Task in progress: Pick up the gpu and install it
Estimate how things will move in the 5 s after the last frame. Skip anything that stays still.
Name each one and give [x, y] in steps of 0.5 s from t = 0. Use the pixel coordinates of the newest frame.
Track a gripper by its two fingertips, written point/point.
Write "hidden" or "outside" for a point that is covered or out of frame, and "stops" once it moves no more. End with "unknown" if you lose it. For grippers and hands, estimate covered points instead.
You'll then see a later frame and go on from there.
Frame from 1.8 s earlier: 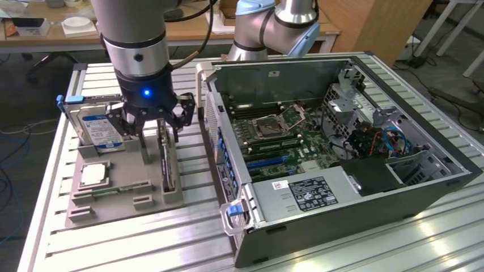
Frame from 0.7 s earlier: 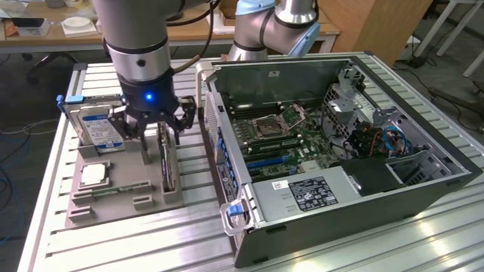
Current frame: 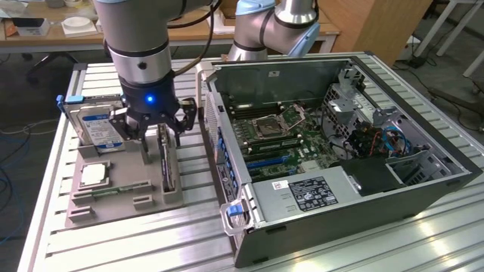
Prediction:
gripper: [177, 145]/[148, 150] [177, 147]/[149, 152] [177, 148]/[149, 153] [177, 149]/[149, 154] [178, 151]/[150, 156] [178, 153]/[150, 158] [178, 154]/[151, 159] [178, 154]/[151, 159] [178, 155]/[151, 160] [178, 157]/[151, 162] [179, 159]/[152, 164]

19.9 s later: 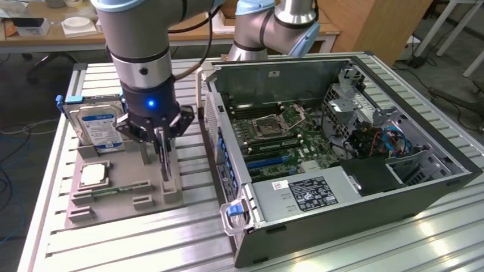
graphics card: [163, 147] [163, 146] [162, 145] [162, 144] [162, 143] [162, 142] [162, 141] [161, 139] stops
gripper: [168, 150]/[159, 152] [168, 149]/[159, 151] [167, 148]/[159, 149] [167, 147]/[158, 148] [167, 145]/[158, 147] [167, 144]/[158, 146] [167, 143]/[158, 145] [166, 141]/[157, 143] [166, 140]/[157, 141] stops

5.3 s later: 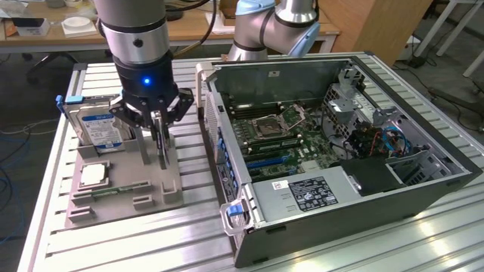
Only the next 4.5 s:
graphics card: [160, 135] [160, 134] [160, 132] [160, 131] [160, 130] [160, 130] [160, 129] [159, 127] [159, 125] [159, 122]
gripper: [166, 137]/[157, 138] [165, 136]/[156, 138] [165, 134]/[156, 135] [165, 133]/[156, 134] [165, 132]/[155, 134] [165, 132]/[155, 134] [165, 131]/[155, 132] [164, 129]/[155, 131] [164, 127]/[154, 129] [164, 124]/[154, 126]

